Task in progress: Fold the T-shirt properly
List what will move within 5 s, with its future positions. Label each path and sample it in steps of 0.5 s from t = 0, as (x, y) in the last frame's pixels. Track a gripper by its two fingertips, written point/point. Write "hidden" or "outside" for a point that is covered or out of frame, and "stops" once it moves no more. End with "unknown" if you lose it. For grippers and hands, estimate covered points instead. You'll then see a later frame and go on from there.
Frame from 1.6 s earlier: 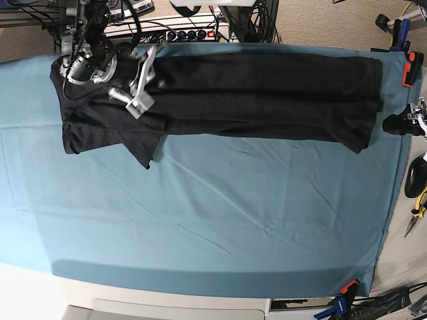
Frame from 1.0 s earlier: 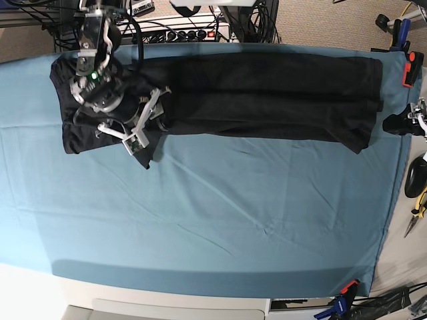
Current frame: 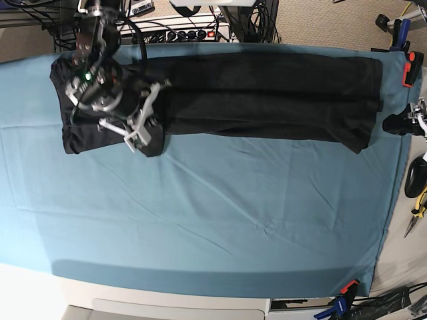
black T-shirt with colorful print: (212, 100) (213, 99) (213, 98) (213, 98) (213, 98) (213, 98) (213, 98) (189, 99) (171, 98) (165, 97) (165, 97)
robot's left gripper: (394, 133)/(387, 132) (394, 133)/(387, 132) (393, 132)/(386, 130) (377, 108)/(369, 107) (388, 106)/(378, 105) (363, 108)/(360, 108) (354, 110)/(353, 110) (297, 114)/(296, 112) (217, 96)/(216, 94) (195, 96)/(194, 93) (200, 110)/(199, 108)
robot's right gripper: (160, 117)/(158, 117) (151, 78)/(150, 79) (139, 92)/(121, 102) (108, 109)/(89, 113) (108, 108)/(89, 113) (103, 108)/(84, 112) (95, 104)/(78, 105) stops

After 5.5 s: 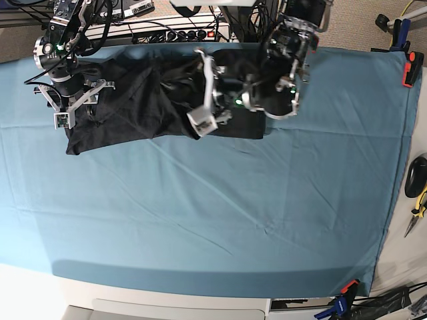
robot's left gripper: (176, 100)/(169, 85) (167, 101)/(166, 99) (221, 121)/(221, 120) (208, 109)/(208, 109) (192, 109)/(192, 109) (150, 114)/(149, 114) (164, 130)/(164, 130) (182, 117)/(182, 117) (162, 122)/(162, 122) (162, 130)/(160, 126) (223, 126)/(223, 125)

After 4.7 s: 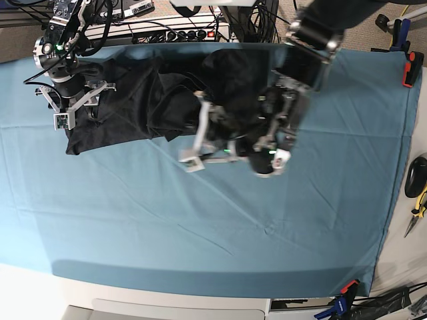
black T-shirt with colorful print: (165, 97) (165, 97) (165, 97) (165, 97) (165, 97) (165, 97) (165, 97) (165, 97) (165, 97) (177, 97) (207, 96)
robot's left gripper: (181, 122)/(180, 120) (238, 119)/(238, 119) (231, 107)/(230, 106) (211, 90)/(211, 90) (149, 48)/(149, 47) (153, 42)/(152, 41) (155, 46)/(155, 45) (155, 50)/(153, 42) (172, 68)/(169, 61) (262, 108)/(257, 102) (299, 109)/(293, 104)
robot's right gripper: (99, 109)/(81, 110) (99, 109)/(81, 110) (99, 109)/(81, 110) (98, 110)/(81, 110) (98, 110)/(81, 111) (41, 114)/(19, 111) (58, 100)/(41, 94) (83, 109)/(70, 103) (100, 109)/(90, 106) (108, 99)/(107, 99) (205, 89)/(203, 91)

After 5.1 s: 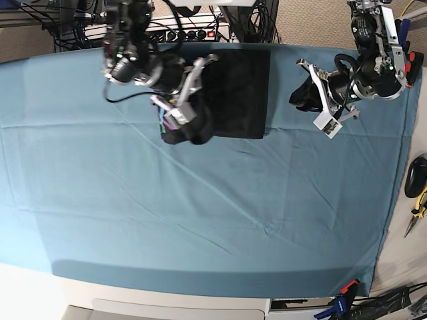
robot's left gripper: (299, 108)/(293, 104) (299, 107)/(293, 103) (299, 107)/(293, 103) (299, 108)/(293, 103) (305, 103)/(299, 99) (304, 97)/(299, 92) (304, 95)/(298, 90) (304, 95)/(298, 90) (304, 95)/(298, 90) (305, 81)/(290, 72) (264, 66)/(249, 56)
robot's right gripper: (217, 89)/(215, 91) (230, 95)/(227, 96) (238, 93)/(226, 103) (272, 81)/(261, 94) (174, 134)/(158, 141) (157, 131)/(134, 132) (161, 139)/(140, 138) (187, 135)/(169, 134) (205, 128)/(191, 129) (199, 129)/(193, 129) (199, 128)/(193, 129)

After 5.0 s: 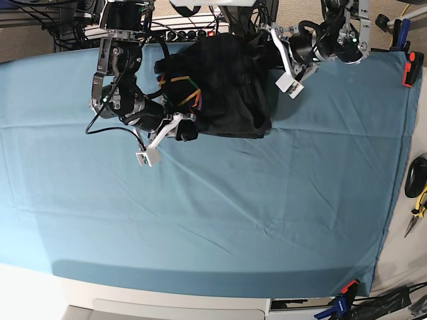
black T-shirt with colorful print: (218, 89) (218, 89) (218, 89) (218, 89) (218, 89) (218, 89) (216, 89) (212, 102) (215, 117) stops
robot's left gripper: (264, 66)/(249, 56) (263, 75)/(249, 66) (277, 74)/(263, 65) (292, 78)/(278, 70) (268, 67)/(254, 59) (249, 61)/(239, 54) (251, 65)/(250, 64) (246, 114)/(245, 113) (247, 156)/(245, 154) (249, 159)/(247, 158) (266, 176)/(255, 168)
robot's right gripper: (199, 128)/(193, 129) (199, 128)/(193, 129) (199, 128)/(193, 129) (199, 129)/(193, 130) (199, 129)/(193, 130) (198, 130)/(194, 130) (188, 127)/(184, 127) (180, 97)/(176, 97) (187, 92)/(184, 92) (184, 96)/(180, 96) (189, 92)/(182, 94)

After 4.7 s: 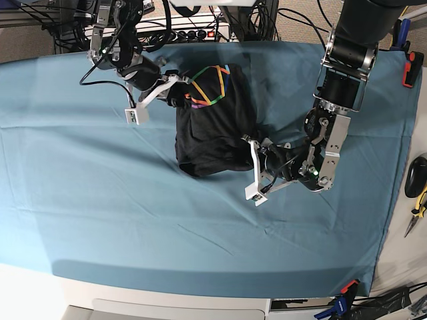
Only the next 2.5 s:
robot's left gripper: (249, 160)/(247, 159) (275, 197)/(263, 188) (351, 189)/(341, 180) (375, 73)/(363, 64) outside outside
robot's right gripper: (190, 95)/(186, 95) (173, 91)/(160, 94) (85, 75)/(70, 76) (77, 46)/(62, 49) (97, 20)/(84, 23) (136, 11)/(127, 8)

